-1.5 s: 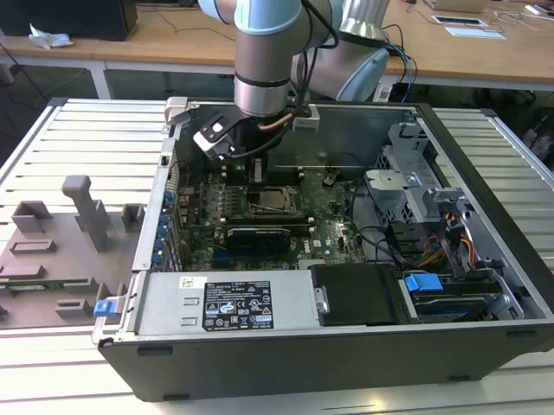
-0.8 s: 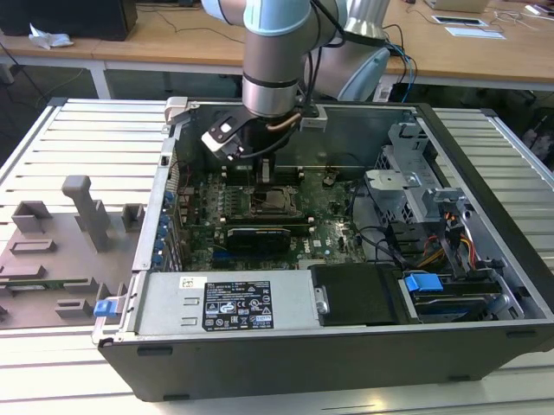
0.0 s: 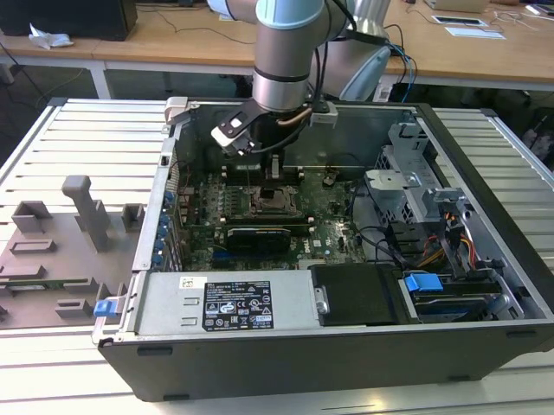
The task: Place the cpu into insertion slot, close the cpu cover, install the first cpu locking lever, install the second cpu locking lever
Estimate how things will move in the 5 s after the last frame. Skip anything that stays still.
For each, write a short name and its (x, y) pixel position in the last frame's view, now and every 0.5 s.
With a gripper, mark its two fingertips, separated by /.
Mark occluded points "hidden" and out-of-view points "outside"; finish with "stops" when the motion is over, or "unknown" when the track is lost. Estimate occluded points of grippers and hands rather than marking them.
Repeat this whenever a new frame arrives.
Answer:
gripper: (268, 198)/(268, 198) (271, 194)/(271, 194) (274, 176)/(274, 176) stops

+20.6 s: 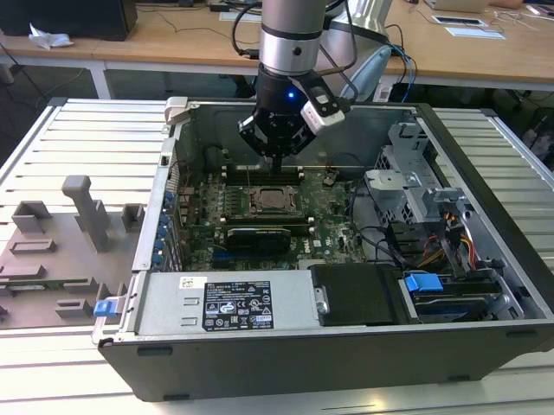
gripper: (275, 175)/(275, 175) (268, 175)/(268, 175) (264, 175)/(263, 175) (258, 175)/(258, 175) (254, 175)/(254, 175) (250, 175)/(249, 175) (247, 175)/(246, 175) (244, 175)/(243, 176) (243, 173)/(242, 173) (241, 168)/(240, 168) (238, 165)/(238, 165)

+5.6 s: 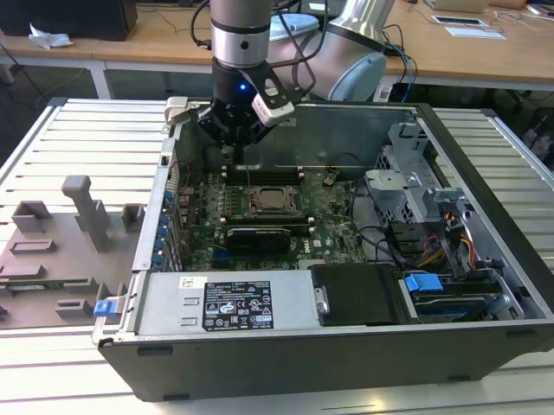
thin metal CPU locking lever: (248, 172) (248, 172) (251, 172) (257, 174) (267, 179) stops
gripper: (239, 163)/(238, 163) (242, 163)/(242, 163) (246, 163)/(246, 163) (254, 163)/(254, 163) (258, 163)/(258, 164) (258, 164)/(258, 164) (258, 164)/(258, 164) (258, 164)/(258, 164) (258, 166)/(258, 166) (258, 170)/(258, 170) (258, 173)/(258, 173)

